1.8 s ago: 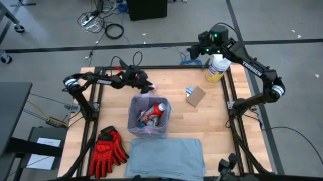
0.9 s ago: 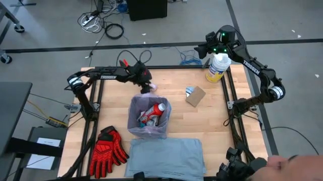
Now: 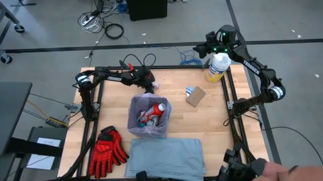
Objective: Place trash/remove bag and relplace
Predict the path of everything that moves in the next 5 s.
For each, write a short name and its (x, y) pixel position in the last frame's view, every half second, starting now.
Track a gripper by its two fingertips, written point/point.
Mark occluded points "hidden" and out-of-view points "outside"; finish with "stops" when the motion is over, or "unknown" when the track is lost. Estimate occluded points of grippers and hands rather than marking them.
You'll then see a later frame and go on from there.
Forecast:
pale pink crumpled paper: (154, 86) (158, 73) (155, 85) (151, 96) (150, 105) (155, 103) stops
robot's left gripper: (154, 87)/(154, 87) (158, 74)/(158, 74) (147, 81)/(147, 82) (145, 98)/(144, 99) (148, 103)/(148, 104) (153, 101)/(153, 107) (148, 103)/(149, 110) (149, 86)/(150, 93) (148, 81)/(150, 88) stops
robot's right gripper: (193, 47)/(196, 45) (191, 47)/(193, 45) (186, 55)/(188, 53) (177, 65)/(180, 63) (182, 79)/(185, 75) (191, 84)/(194, 81) (192, 87)/(194, 82) (192, 92)/(195, 86) (194, 88)/(196, 81) (198, 93)/(200, 87) (200, 96)/(201, 93)

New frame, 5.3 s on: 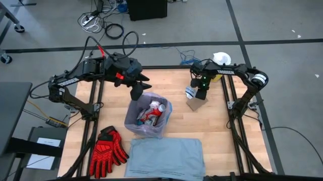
brown cardboard piece: (197, 101) (197, 101) (197, 101) (197, 101) (197, 101) (197, 101) (197, 101) (197, 102) (196, 102) (194, 101) (188, 97)
robot's left gripper: (149, 80)/(151, 87) (149, 80)/(151, 87) (148, 77)/(151, 84) (146, 75)/(148, 82) (145, 70)/(148, 77) (134, 74)/(137, 81) (133, 77)/(135, 84) (132, 77)/(135, 84) (130, 78)/(132, 85) stops
robot's right gripper: (201, 96)/(201, 96) (201, 106)/(200, 99) (193, 108)/(194, 99) (191, 105)/(195, 99) (194, 111)/(196, 104) (193, 115)/(194, 108) (195, 115)/(196, 108) (193, 110)/(193, 103) (192, 107)/(193, 103) (194, 105)/(194, 104) (183, 102)/(183, 102)

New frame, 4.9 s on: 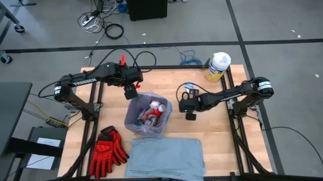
brown cardboard piece: (191, 100) (175, 84) (164, 96) (154, 108) (147, 116) (145, 118) stops
robot's left gripper: (129, 78)/(132, 85) (127, 76)/(129, 83) (119, 73)/(123, 80) (119, 75)/(123, 82) (117, 78)/(121, 85) (117, 77)/(122, 83) (123, 83)/(127, 88) (130, 80)/(134, 85) (136, 76)/(139, 79) (139, 74)/(142, 76) (139, 74)/(142, 76)
robot's right gripper: (186, 103)/(186, 103) (172, 87)/(172, 87) (154, 90)/(154, 90) (149, 103)/(149, 103) (145, 111)/(145, 110) (150, 92)/(152, 86) (173, 82)/(176, 78) (188, 75)/(191, 71) (191, 83)/(193, 79) (189, 86)/(190, 83) (191, 89)/(191, 88)

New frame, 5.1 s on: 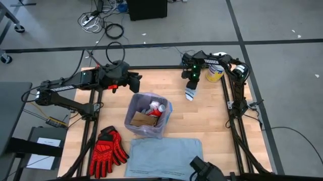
small bin with purple liner: (148, 116) (148, 116) (148, 116) (148, 116) (149, 116) (153, 116) (156, 116) (161, 117) (167, 118) (170, 119) (170, 119)
pale pink crumpled paper: (155, 105) (155, 105) (155, 105) (155, 105) (156, 105) (160, 107) (163, 108) (168, 109) (174, 111) (177, 112) (177, 112)
brown cardboard piece: (144, 120) (144, 120) (144, 120) (144, 120) (144, 120) (147, 120) (150, 121) (153, 121) (158, 122) (161, 123) (161, 123)
blue and white striped wrapper: (190, 94) (184, 86) (175, 81) (158, 92) (154, 107) (157, 113) (160, 119) (163, 124) (168, 125) (172, 126) (172, 126)
red bottle with white cap: (154, 114) (154, 114) (154, 114) (154, 114) (155, 114) (158, 115) (162, 117) (166, 118) (172, 120) (175, 121) (175, 121)
robot's left gripper: (139, 74)/(142, 76) (139, 73)/(143, 75) (140, 66)/(144, 70) (134, 67)/(138, 69) (132, 76)/(135, 79) (126, 87)/(129, 90) (129, 105)/(131, 107) (147, 109)/(149, 111) (156, 102)/(157, 105) (150, 95)/(153, 100) (153, 98)/(156, 105)
robot's right gripper: (191, 89)/(191, 89) (191, 86)/(191, 86) (178, 74)/(178, 74) (162, 86)/(162, 86) (155, 101)/(154, 99) (152, 92)/(151, 86) (162, 80)/(162, 76) (165, 78)/(166, 75) (165, 75)/(166, 73) (165, 71)/(167, 69) (166, 64)/(167, 63)

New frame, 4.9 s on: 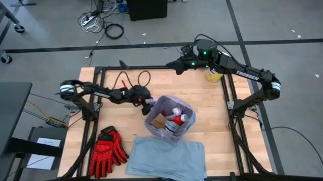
small bin with purple liner: (170, 119) (170, 119) (170, 119) (170, 119) (170, 119) (170, 119) (170, 119) (170, 119) (170, 119) (168, 117) (165, 112)
pale pink crumpled paper: (177, 112) (177, 112) (177, 112) (177, 112) (177, 112) (177, 112) (176, 112) (176, 112) (175, 112) (172, 109) (165, 104)
pink crumpled paper ball: (153, 102) (150, 97) (148, 90) (151, 90) (161, 100) (172, 107) (168, 122) (167, 126) (167, 126) (167, 123) (166, 118)
blue and white striped wrapper: (172, 126) (172, 126) (172, 126) (172, 126) (172, 126) (172, 126) (172, 128) (172, 128) (172, 128) (171, 125) (171, 119)
red bottle with white cap: (175, 121) (175, 121) (175, 121) (175, 121) (175, 121) (175, 121) (175, 121) (176, 121) (175, 121) (174, 117) (170, 110)
robot's left gripper: (153, 98)/(155, 106) (153, 100)/(153, 101) (146, 99)/(146, 99) (152, 89)/(152, 89) (159, 107)/(159, 107) (167, 111)/(167, 114) (162, 111)/(162, 117) (158, 104)/(160, 109) (150, 90)/(154, 96) (143, 100)/(147, 105) (142, 108)/(146, 113)
robot's right gripper: (166, 65)/(167, 63) (166, 63)/(168, 62) (167, 63)/(167, 62) (165, 67)/(165, 67) (165, 68)/(165, 68) (177, 71)/(177, 71) (184, 90)/(184, 90) (202, 112)/(202, 112) (200, 127)/(200, 127) (187, 122)/(187, 122) (180, 102)/(180, 102)

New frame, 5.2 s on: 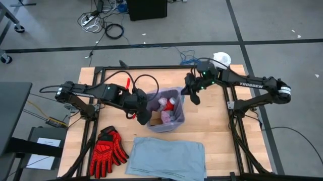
small bin with purple liner: (164, 110) (165, 108) (166, 107) (168, 106) (167, 104) (167, 104) (167, 104) (168, 104) stops
pink crumpled paper ball: (166, 116) (168, 115) (170, 114) (173, 113) (173, 111) (173, 111) (173, 110) (174, 109) stops
brown cardboard piece: (158, 118) (161, 118) (164, 119) (166, 119) (166, 118) (166, 118) (167, 117) (168, 117) stops
blue and white striped wrapper: (171, 117) (173, 115) (175, 113) (177, 111) (176, 108) (176, 108) (177, 108) (178, 107) stops
red bottle with white cap: (168, 108) (168, 106) (168, 105) (168, 103) (167, 102) stops
robot's left gripper: (142, 108)/(146, 113) (141, 110)/(146, 115) (142, 122)/(146, 125) (156, 129)/(160, 131) (154, 127)/(158, 129) (152, 130)/(154, 130) (154, 125)/(156, 124) (157, 123)/(159, 122) (160, 120)/(162, 120) (164, 124)/(164, 124) (160, 134)/(160, 134)
robot's right gripper: (179, 94)/(179, 94) (190, 102)/(190, 102) (185, 116)/(185, 116) (180, 103)/(180, 103) (184, 89)/(184, 89) (188, 87)/(188, 87) (188, 89)/(188, 89) (187, 88)/(187, 88) (187, 89)/(187, 89) stops

